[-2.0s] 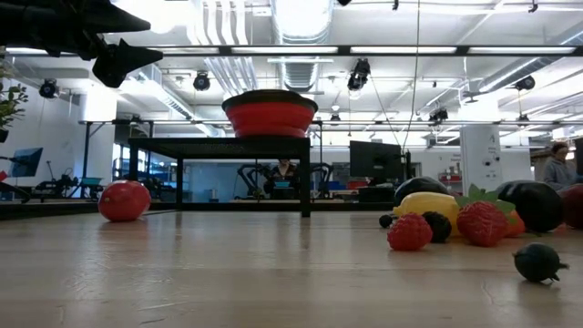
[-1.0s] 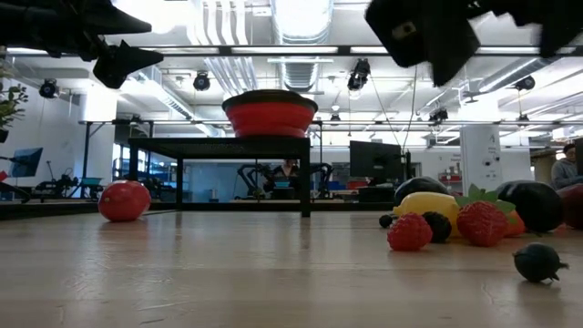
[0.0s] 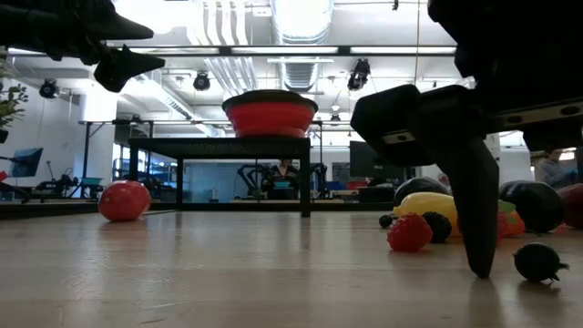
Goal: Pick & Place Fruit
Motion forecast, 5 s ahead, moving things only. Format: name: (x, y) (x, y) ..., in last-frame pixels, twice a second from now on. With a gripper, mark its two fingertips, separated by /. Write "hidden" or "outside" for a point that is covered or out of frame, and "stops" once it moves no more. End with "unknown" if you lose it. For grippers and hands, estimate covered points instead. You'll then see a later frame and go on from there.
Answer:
dark round berry with stem: (537, 262) (544, 263) (544, 263) (547, 264) (434, 172) (321, 79) (277, 29) (299, 74) hidden hidden hidden
robot's right gripper: outside/(493, 297) outside/(517, 284) (581, 297)/(504, 279) (560, 291)/(519, 282) (547, 287)/(511, 279) (318, 81)/(311, 83) (272, 34)/(272, 35) (294, 77)/(295, 78) (292, 79)/(295, 81) (291, 60)/(291, 65) (300, 21)/(292, 29)

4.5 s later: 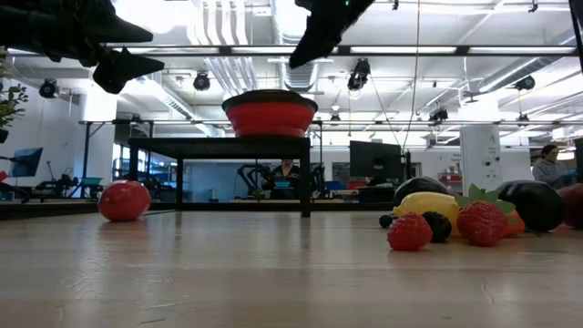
red raspberry: (409, 232) (409, 232) (409, 232) (409, 232) (409, 232) (409, 232) (409, 232) (413, 232) (410, 233) (353, 169) (261, 63)
robot's right gripper: (291, 60)/(291, 65) (300, 21)/(292, 29) (348, 4)/(324, 19) (398, 38)/(353, 59) (409, 121)/(364, 131) (420, 186)/(372, 185) (427, 260)/(385, 250) (418, 258)/(394, 252) (415, 257)/(392, 252) (340, 172)/(327, 173) (255, 63)/(253, 67)

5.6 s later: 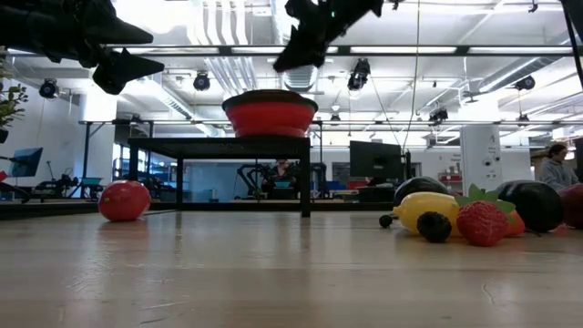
robot's right gripper: (276, 68)/(278, 71) (286, 97)/(289, 99) (287, 91)/(292, 94) (300, 31)/(296, 41) outside/(331, 15) outside/(362, 11) (427, 27)/(405, 46) (447, 87)/(421, 101) (445, 92)/(422, 106) (436, 151)/(408, 158) (442, 191)/(418, 192)

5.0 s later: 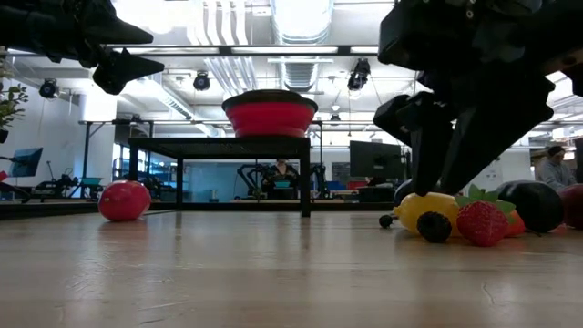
blackberry: (435, 227) (455, 227) (464, 228) (466, 227) (447, 207) (407, 166) (321, 80) (293, 60) (302, 79) hidden hidden
yellow oblong fruit: (428, 213) (440, 213) stops
red strawberry with green leaves: (483, 221) (506, 222) (513, 222) stops
robot's right gripper: (442, 191)/(418, 192) (452, 235)/(419, 229) (460, 242)/(432, 236) (471, 245)/(441, 238) (465, 242)/(444, 237) (405, 171)/(391, 173) (304, 64)/(299, 68) (287, 63)/(289, 66) (295, 77)/(299, 79) (292, 74)/(298, 77) (309, 50)/(311, 55)

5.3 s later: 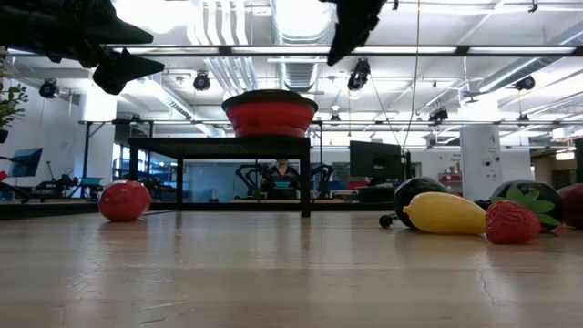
small dark berry: (385, 221) (385, 221) (385, 221) (385, 221) (385, 221) (386, 221) (386, 221) (384, 221) (364, 154) (308, 70) (292, 63)
robot's right gripper: (331, 61)/(330, 66) (351, 94)/(347, 98) (354, 127)/(347, 131) (367, 178)/(361, 177) (384, 223)/(376, 218) (388, 225)/(380, 219) (383, 227)/(379, 225) (383, 227)/(380, 226) (369, 164)/(366, 165) (301, 61)/(300, 63) (286, 58)/(287, 59)

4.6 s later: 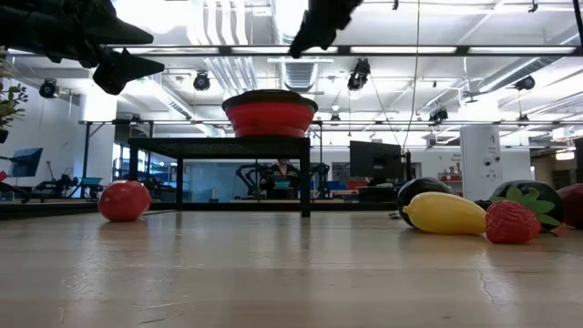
small dark berry: (295, 53) (291, 66) hidden hidden hidden hidden hidden hidden hidden hidden hidden
robot's right gripper: (293, 51)/(292, 53) (288, 62)/(289, 63) (288, 69)/(291, 71) (286, 29)/(288, 35) (325, 23)/(321, 37) (352, 43)/(344, 58) (390, 83)/(378, 98) (420, 121)/(406, 132) (436, 137)/(410, 148) (436, 169)/(408, 175) (442, 223)/(415, 219)

